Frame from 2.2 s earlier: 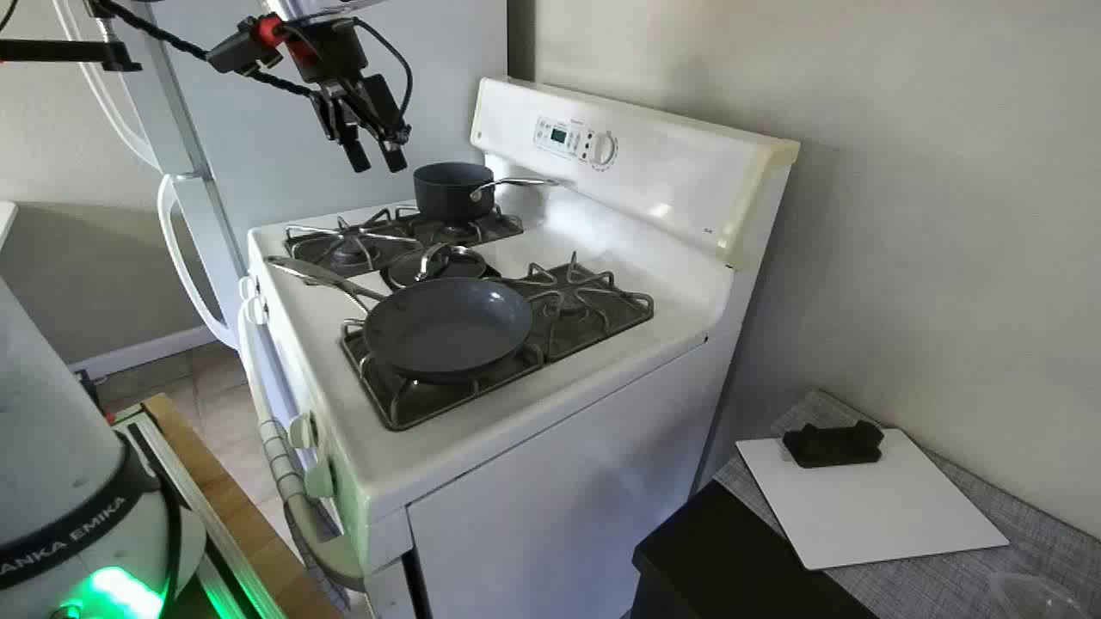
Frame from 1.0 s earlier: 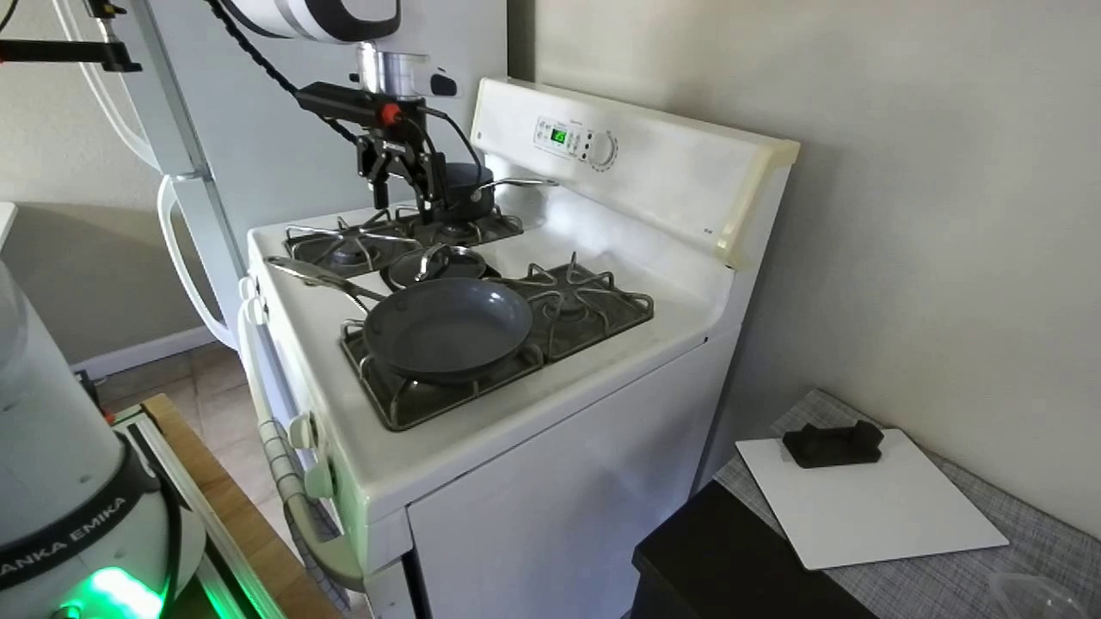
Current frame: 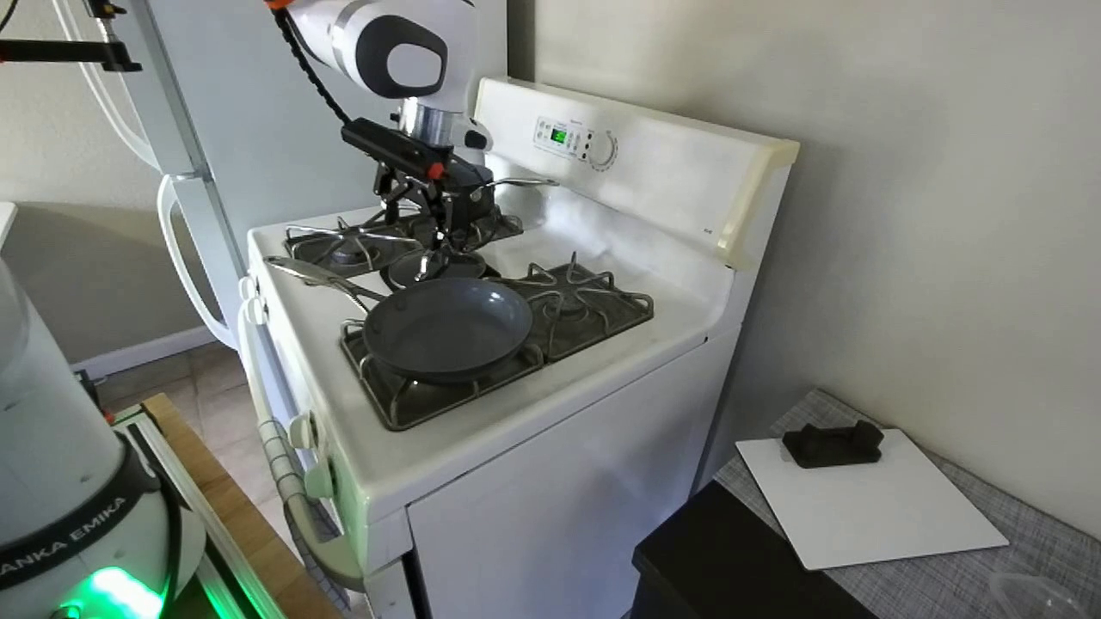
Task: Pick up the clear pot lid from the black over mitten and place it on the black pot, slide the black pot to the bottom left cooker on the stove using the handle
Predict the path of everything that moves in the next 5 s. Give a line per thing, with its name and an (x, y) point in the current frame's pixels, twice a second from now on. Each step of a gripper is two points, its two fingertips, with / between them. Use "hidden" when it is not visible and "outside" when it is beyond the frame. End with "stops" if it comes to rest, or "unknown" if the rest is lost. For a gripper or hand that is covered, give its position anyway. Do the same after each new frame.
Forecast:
clear glass pot lid: (435, 267) (435, 267) (435, 267) (435, 267) (435, 267) (435, 267) (434, 267) (433, 251) (431, 218) (427, 182) (426, 150)
gripper: (435, 249)/(393, 227) (440, 253)/(398, 228) (448, 262)/(408, 237) (446, 264)/(411, 242) (437, 264)/(423, 255) (434, 260)/(434, 260) (432, 258)/(432, 258) (426, 240)/(426, 240) (425, 228)/(425, 228) (424, 178)/(424, 178) (423, 135)/(423, 135)

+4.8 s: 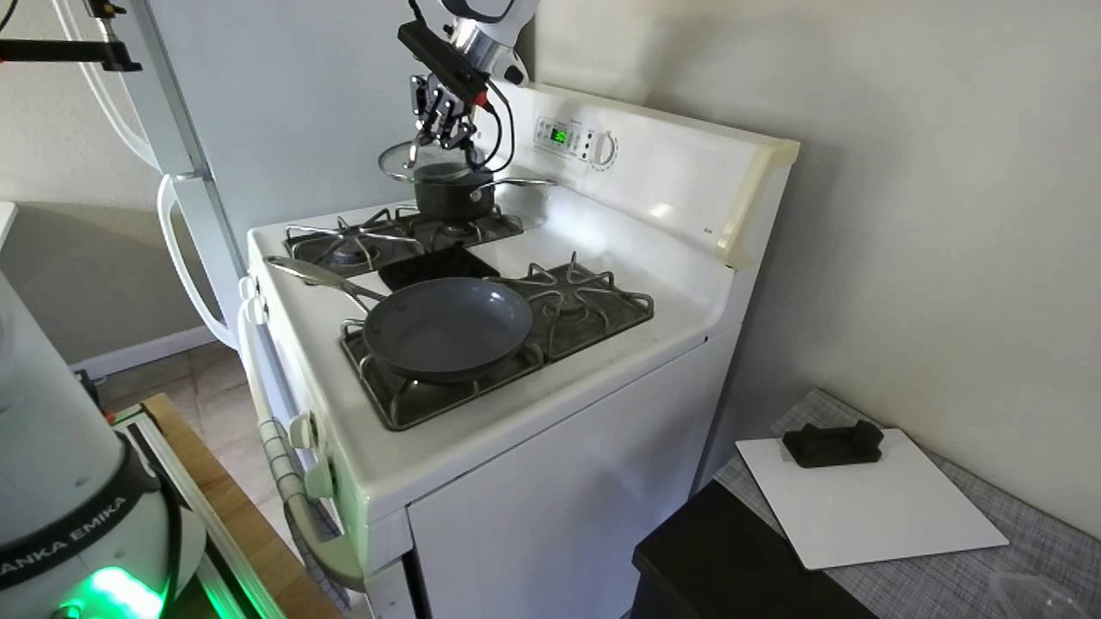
clear glass pot lid: (425, 160) (428, 141) (433, 141) (435, 147) (439, 153) (447, 159) (447, 163) (452, 168) stops
gripper: (423, 149)/(423, 149) (427, 128)/(427, 128) (432, 130)/(432, 130) (433, 135)/(433, 135) (436, 142)/(436, 142) (444, 146)/(444, 146) (444, 151)/(444, 151) (451, 154)/(451, 154) stops

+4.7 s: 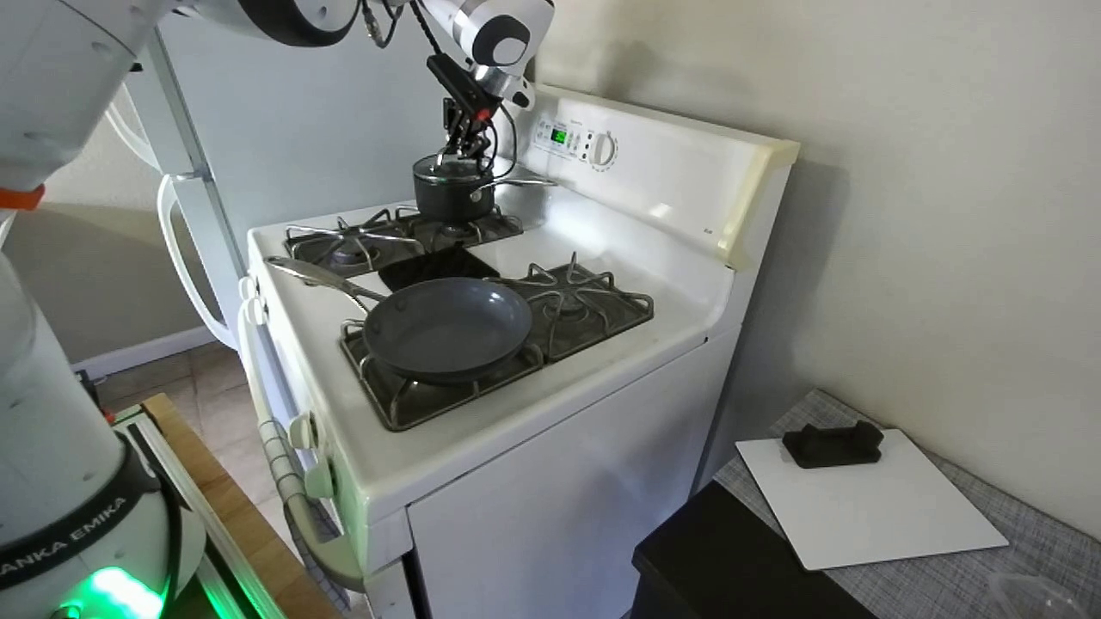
gripper: (451, 156)/(451, 156) (451, 161)/(451, 161) (460, 160)/(447, 145) (474, 138)/(448, 109) (508, 125)/(474, 105) (525, 133)/(483, 124) (534, 149)/(495, 142) (517, 166)/(486, 156) (514, 174)/(490, 163) (509, 185)/(494, 173) (502, 188)/(493, 176)

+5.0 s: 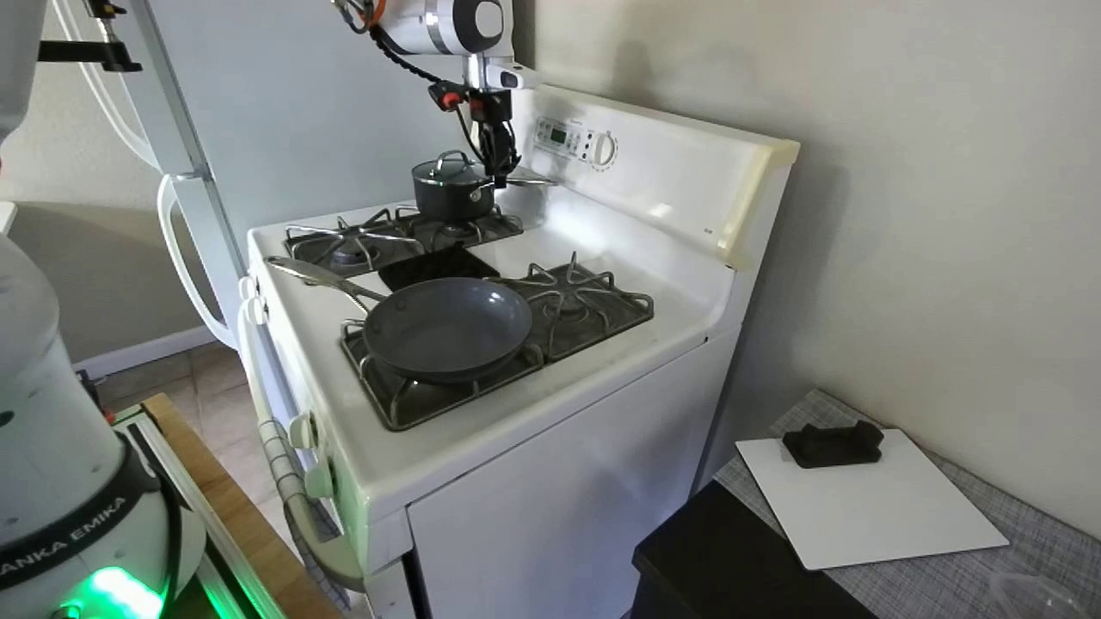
clear glass pot lid: (452, 172) (452, 172) (452, 172) (452, 172) (452, 172) (450, 172) (446, 173) (440, 175) (435, 175) (430, 176) (421, 178)
black pot with metal handle: (458, 191) (458, 191) (458, 191) (458, 191) (458, 191) (456, 191) (452, 192) (447, 193) (442, 194) (437, 195) (429, 197)

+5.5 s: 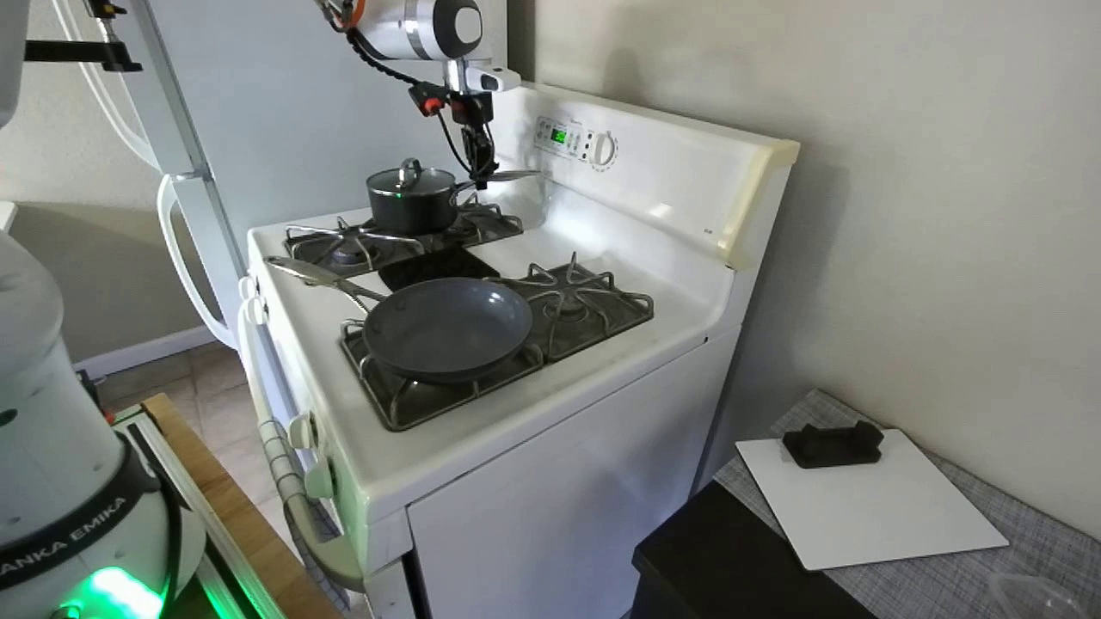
clear glass pot lid: (409, 181) (397, 182) (396, 182) (390, 182) (375, 185) (364, 187) (354, 189) (349, 190) stops
black pot with metal handle: (418, 199) (406, 203) (405, 203) (398, 203) (384, 206) (372, 208) (364, 210) (359, 211) stops
gripper: (483, 189)/(480, 184) (472, 191)/(468, 186) (472, 191)/(468, 186) (461, 189)/(457, 184) (447, 191)/(443, 187) (435, 193)/(431, 188) (426, 195)/(422, 189) (421, 196)/(417, 191) (419, 196)/(414, 191) (417, 199)/(409, 189) (418, 180)/(403, 163)

